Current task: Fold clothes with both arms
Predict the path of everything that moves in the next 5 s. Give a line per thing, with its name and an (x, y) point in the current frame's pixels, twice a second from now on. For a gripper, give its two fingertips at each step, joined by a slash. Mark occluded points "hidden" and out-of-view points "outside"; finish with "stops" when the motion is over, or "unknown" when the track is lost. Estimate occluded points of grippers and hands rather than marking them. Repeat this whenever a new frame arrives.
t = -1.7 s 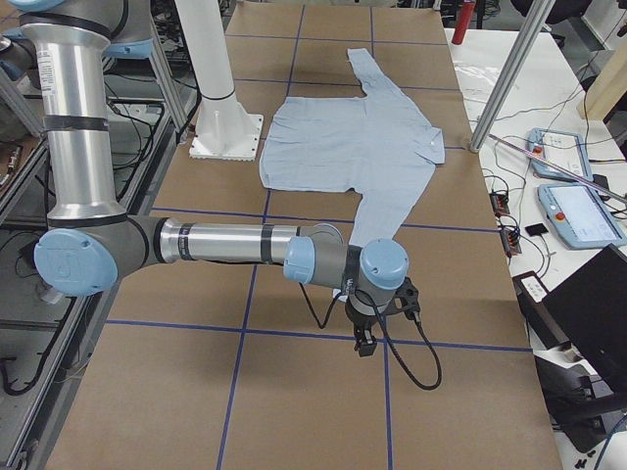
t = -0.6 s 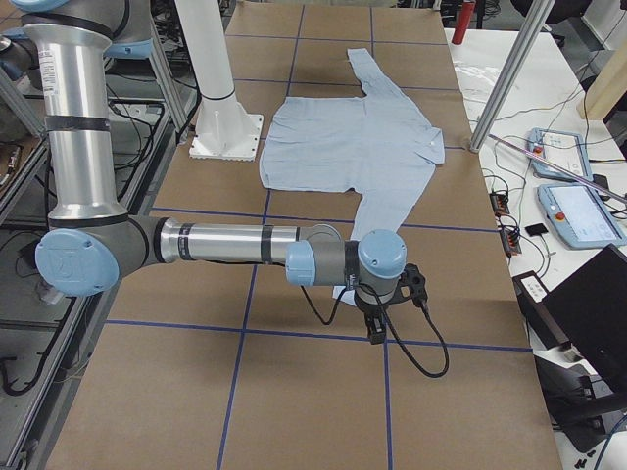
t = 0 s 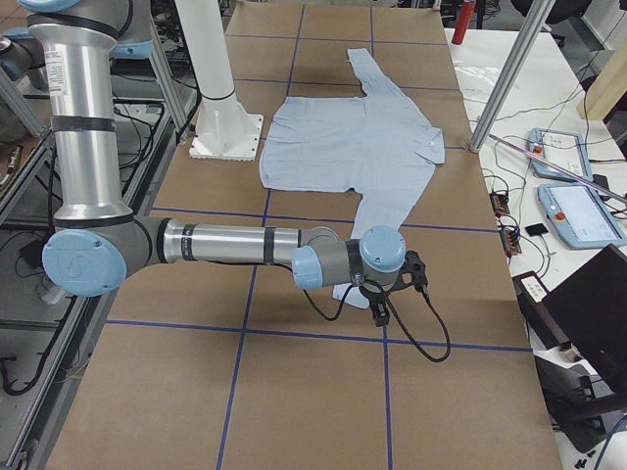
robot's right gripper: (368, 283)/(377, 316) (372, 278)/(379, 308) (365, 287)/(371, 316) (360, 294)/(366, 320) (360, 296)/(365, 315) (363, 302)/(364, 306) (366, 298)/(366, 298) (372, 269)/(372, 269) (373, 219)/(373, 219) (366, 167)/(366, 167) (377, 119)/(377, 119)

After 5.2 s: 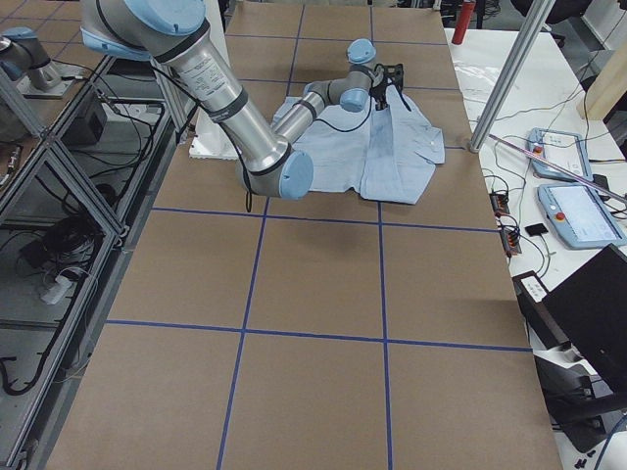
robot's left gripper: outside/(369, 6) (374, 1)/(369, 8) (374, 1)/(368, 9) (375, 1)/(369, 8) (377, 2)/(373, 9) (376, 14)/(377, 20) (364, 33)/(368, 38) (354, 38)/(358, 44) (352, 42)/(356, 50) (352, 46)/(355, 52) (351, 47)/(353, 52)
robot's right gripper: (384, 107)/(384, 108) (386, 101)/(386, 101) (387, 104)/(387, 104) (390, 89)/(391, 99) (388, 78)/(390, 97) (383, 80)/(383, 98) (379, 102)/(379, 120) (373, 110)/(374, 128) stops

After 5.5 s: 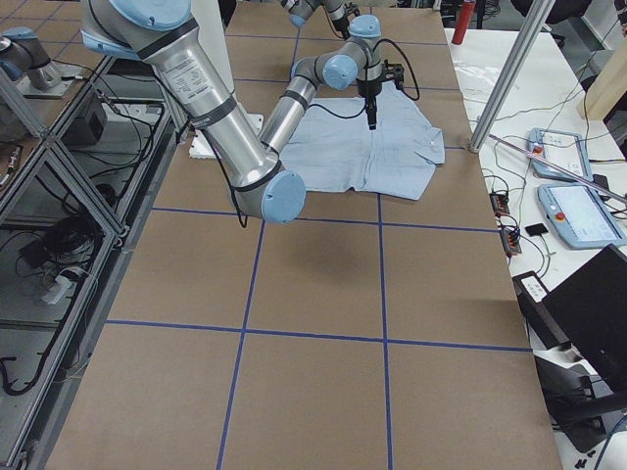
robot's left gripper: (350, 48)/(352, 52) (349, 48)/(351, 53) (349, 49)/(350, 52) (350, 51)/(350, 51) (350, 51)/(350, 51) (362, 53)/(362, 53) (381, 63)/(381, 63) (384, 89)/(384, 89) (380, 109)/(380, 109) (371, 126)/(371, 126) (362, 140)/(362, 140)
robot's right gripper: (371, 111)/(373, 129) (371, 110)/(373, 129) (371, 110)/(373, 128) (370, 109)/(372, 128) (369, 112)/(371, 131) (360, 139)/(363, 157) (355, 173)/(360, 191) (349, 186)/(355, 204) (348, 189)/(353, 210) stops

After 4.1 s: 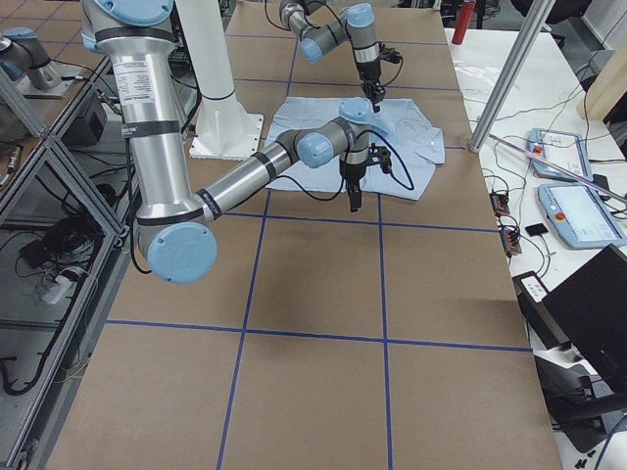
robot's left gripper: (377, 113)/(377, 113) (369, 131)/(370, 131) (360, 143)/(360, 144) (352, 148)/(358, 153) (347, 136)/(353, 142) (335, 103)/(337, 109) (329, 87)/(330, 92) (326, 81)/(327, 87) stops
robot's right gripper: (349, 190)/(354, 211) (349, 190)/(354, 211) (350, 190)/(355, 211) (351, 189)/(356, 210) (351, 185)/(356, 206) (341, 167)/(342, 189) (318, 158)/(317, 179) (291, 159)/(289, 178) (282, 171)/(279, 188) (280, 176)/(277, 192) (274, 179)/(272, 192)

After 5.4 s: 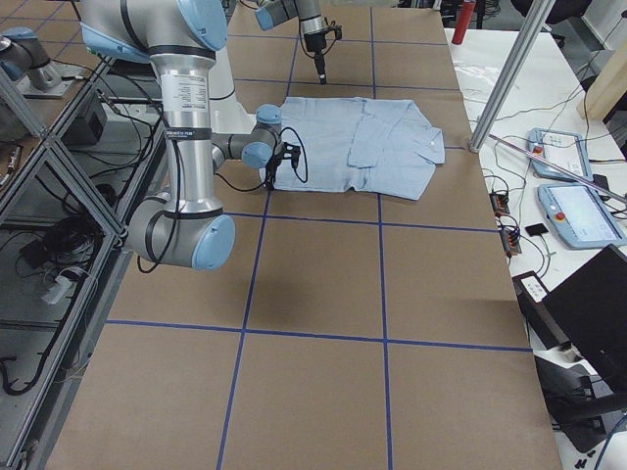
robot's left gripper: (324, 80)/(324, 85) (324, 80)/(324, 85) (324, 80)/(324, 86) (315, 81)/(317, 90) (298, 88)/(299, 97) (293, 93)/(293, 100) (291, 96)/(292, 102) (291, 97)/(291, 102) (288, 99)/(288, 103) (288, 100)/(288, 100) (288, 94)/(288, 94)
robot's right gripper: (273, 182)/(271, 190) (272, 187)/(272, 187) (272, 180)/(272, 180) (274, 174)/(274, 174) (275, 170)/(275, 170) (275, 167)/(275, 167) (276, 166)/(276, 166) (277, 166)/(277, 166) (278, 164)/(278, 164) (279, 164)/(279, 164) (286, 163)/(286, 163)

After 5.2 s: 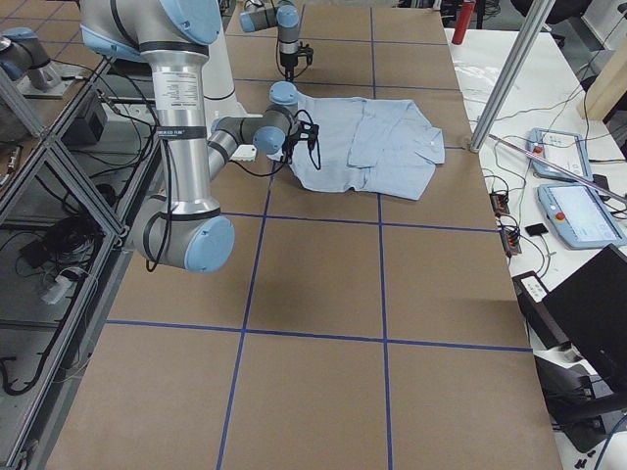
light blue shirt: (360, 144) (362, 144) (364, 143) (367, 143) (370, 143) (374, 143) (384, 143) (390, 143) (396, 144) stops
robot's left gripper: (290, 93)/(290, 93) (295, 91)/(295, 91) (300, 88)/(300, 88) (303, 85)/(303, 85) (307, 83)/(307, 83) (325, 72)/(325, 72) (351, 65)/(351, 65) (382, 64)/(382, 64) (401, 72)/(401, 72) (406, 70)/(406, 70) (414, 78)/(414, 78)
robot's right gripper: (289, 163)/(289, 163) (294, 162)/(294, 162) (300, 161)/(300, 162) (303, 160)/(303, 161) (308, 159)/(308, 159) (324, 147)/(324, 148) (357, 138)/(357, 139) (403, 144)/(403, 144) (422, 148)/(422, 149) (424, 152)/(424, 152) (427, 162)/(427, 163)

